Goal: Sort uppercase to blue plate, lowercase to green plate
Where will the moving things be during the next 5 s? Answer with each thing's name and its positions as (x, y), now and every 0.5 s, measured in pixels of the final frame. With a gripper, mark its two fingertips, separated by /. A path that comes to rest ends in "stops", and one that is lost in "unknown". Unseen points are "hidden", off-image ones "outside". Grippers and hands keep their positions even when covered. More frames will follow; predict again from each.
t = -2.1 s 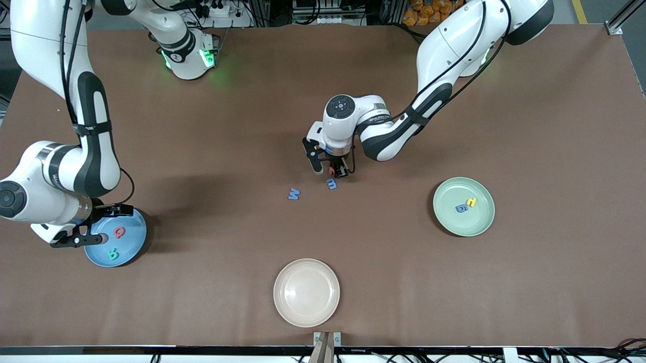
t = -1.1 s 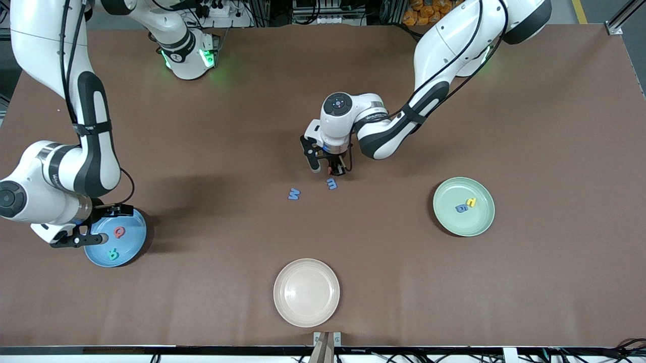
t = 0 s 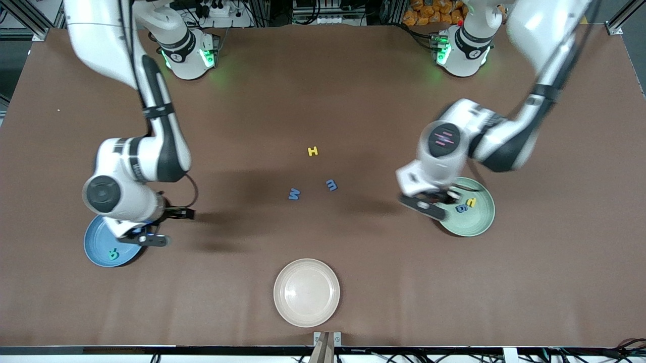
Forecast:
robot's left gripper: (428, 198)/(437, 202) (483, 205)/(492, 207) (477, 206)/(485, 208) (462, 211)/(469, 212) (458, 212)/(468, 214) (461, 213)/(479, 214) (454, 209)/(477, 209) (446, 206)/(472, 205) (444, 207)/(474, 206) (436, 202)/(466, 200) (412, 193)/(441, 188)
robot's right gripper: (160, 213)/(189, 216) (204, 208)/(231, 215) (247, 204)/(273, 211) (272, 198)/(296, 205) (279, 195)/(303, 202) (281, 196)/(305, 203) (284, 193)/(308, 200) (285, 193)/(306, 199) (290, 197)/(299, 199) (252, 210)/(262, 213) (205, 222)/(215, 223)

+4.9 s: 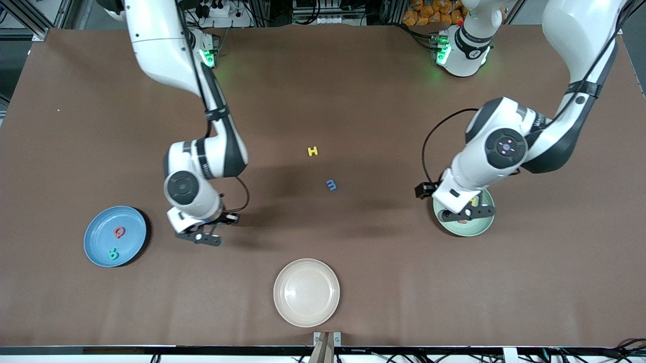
robot's left gripper: (423, 197)/(452, 194) (382, 179)/(408, 172) (355, 176)/(379, 166) (336, 176)/(360, 169) (334, 181)/(357, 174) (330, 185)/(353, 177) (327, 190)/(349, 182) (324, 188)/(343, 181) (324, 189)/(343, 181) stops
robot's right gripper: (218, 219)/(228, 221) (170, 226)/(180, 227) (125, 226)/(136, 225) (110, 225)/(134, 224) (107, 225)/(136, 223) (107, 225)/(136, 223) (108, 225)/(136, 223) (110, 224)/(138, 222) (114, 217)/(141, 215) stops

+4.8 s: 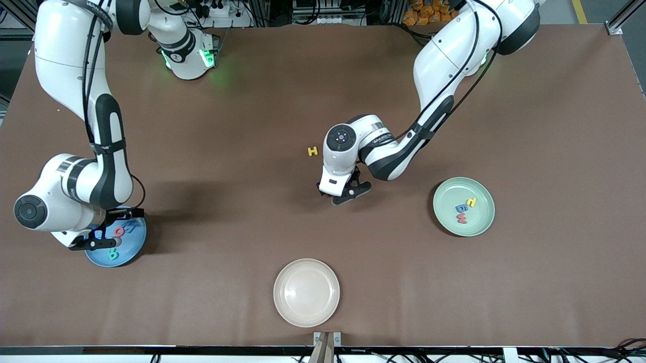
robot's left gripper: (328, 193)/(346, 185) (327, 192)/(343, 184) (327, 191)/(341, 184) (324, 189)/(336, 183) (326, 189)/(334, 184) (327, 189)/(333, 185) (334, 190)/(341, 187) (368, 198)/(375, 196) (419, 201)/(427, 200) (456, 202)/(465, 203) (460, 204)/(468, 204)
robot's right gripper: (114, 217)/(141, 214) (114, 217)/(142, 215) (115, 216)/(142, 214) (116, 216)/(143, 213) (117, 216)/(144, 213) (118, 216)/(146, 213) (131, 217)/(159, 215) (161, 215)/(190, 214) (225, 204)/(254, 205) (274, 183)/(301, 182) (297, 163)/(322, 160)

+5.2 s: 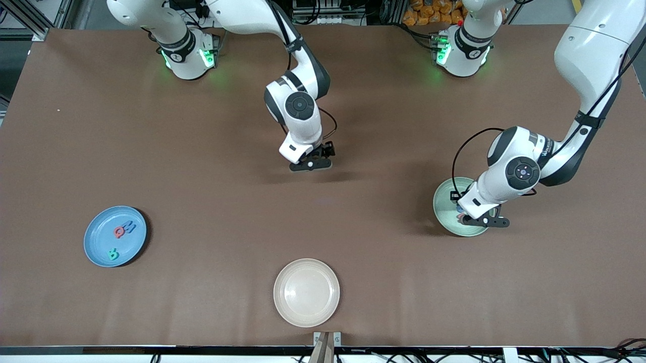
robot's left gripper: (459, 204)/(467, 204) (454, 204)/(469, 205) (462, 205)/(492, 204) (498, 208)/(534, 204) (540, 212)/(579, 209) (545, 212)/(585, 210) (529, 209)/(571, 206) (561, 202)/(603, 195) (556, 183)/(599, 177) (545, 171)/(587, 165) (549, 169)/(590, 163)
robot's right gripper: (300, 161)/(325, 158) (307, 156)/(332, 152) (304, 153)/(328, 148) (301, 153)/(324, 148) (298, 153)/(322, 148) (297, 152)/(321, 148) (299, 152)/(323, 148) (301, 154)/(323, 150) (309, 154)/(318, 153) (288, 177)/(297, 177) (209, 204)/(220, 204)

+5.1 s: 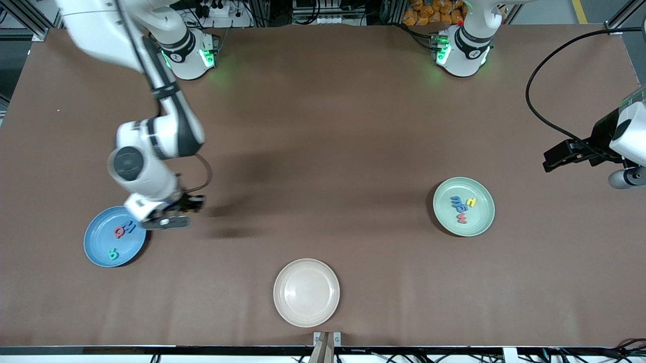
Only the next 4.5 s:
robot's left gripper: (547, 169)/(589, 163) (547, 168)/(589, 161) (555, 168)/(597, 161) (559, 163)/(601, 156) stops
robot's right gripper: (185, 211)/(195, 210) (109, 221)/(120, 220) (87, 232)/(109, 230) (78, 222)/(113, 219) (80, 182)/(116, 178) (63, 162)/(102, 158) (27, 136)/(74, 131) (19, 121)/(64, 117) stops

